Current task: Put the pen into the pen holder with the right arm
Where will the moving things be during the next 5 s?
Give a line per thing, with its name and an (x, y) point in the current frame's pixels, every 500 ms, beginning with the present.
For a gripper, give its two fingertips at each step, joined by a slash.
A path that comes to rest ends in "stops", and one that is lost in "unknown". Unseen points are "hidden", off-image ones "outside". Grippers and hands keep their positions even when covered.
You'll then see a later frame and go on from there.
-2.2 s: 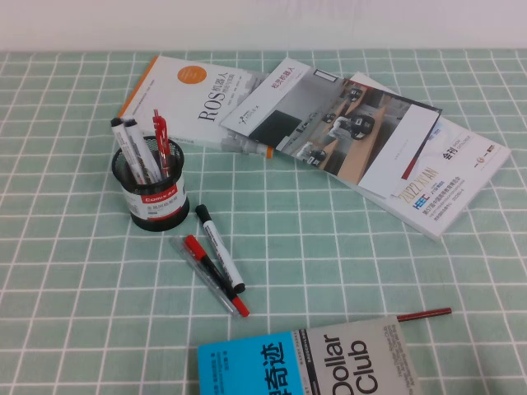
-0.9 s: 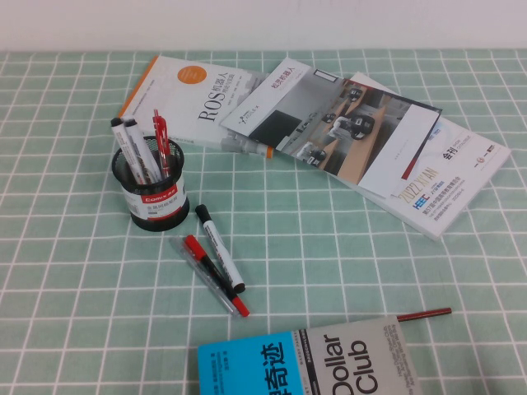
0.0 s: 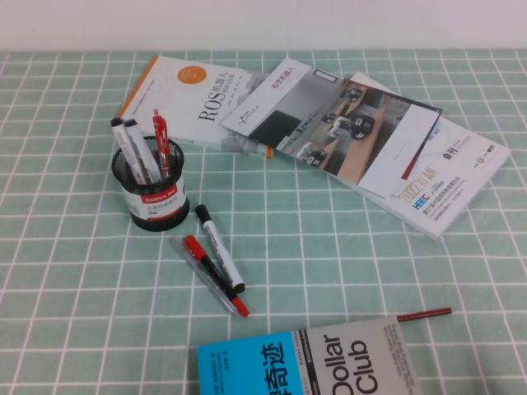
white marker with black cap: (220, 249) (220, 249) (220, 249) (220, 249) (220, 249) (220, 249) (222, 247) (230, 243) (231, 242) (259, 206) (176, 119)
robot's right gripper: outside outside outside (419, 209)/(419, 209) (247, 246)/(247, 246) (217, 244)/(233, 237) (212, 242)/(229, 235) (220, 240)/(232, 235) (219, 238)/(227, 234) (239, 195)/(249, 190) (154, 109)/(165, 105)

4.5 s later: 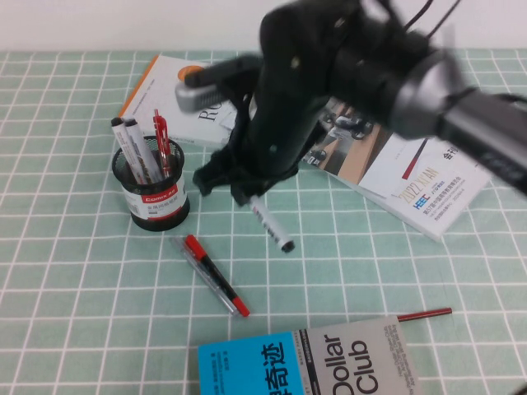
white marker with black cap: (259, 206) (176, 119) (149, 111) (138, 120) (133, 133) (132, 154) (133, 170) stops
robot's right gripper: (239, 195)/(249, 190) (154, 109)/(165, 105) (143, 99)/(153, 94) (130, 118)/(139, 113) (123, 137)/(132, 131) (120, 147)/(142, 130) (149, 94)/(155, 91) (343, 110)/(344, 110) (451, 229)/(451, 229) outside outside

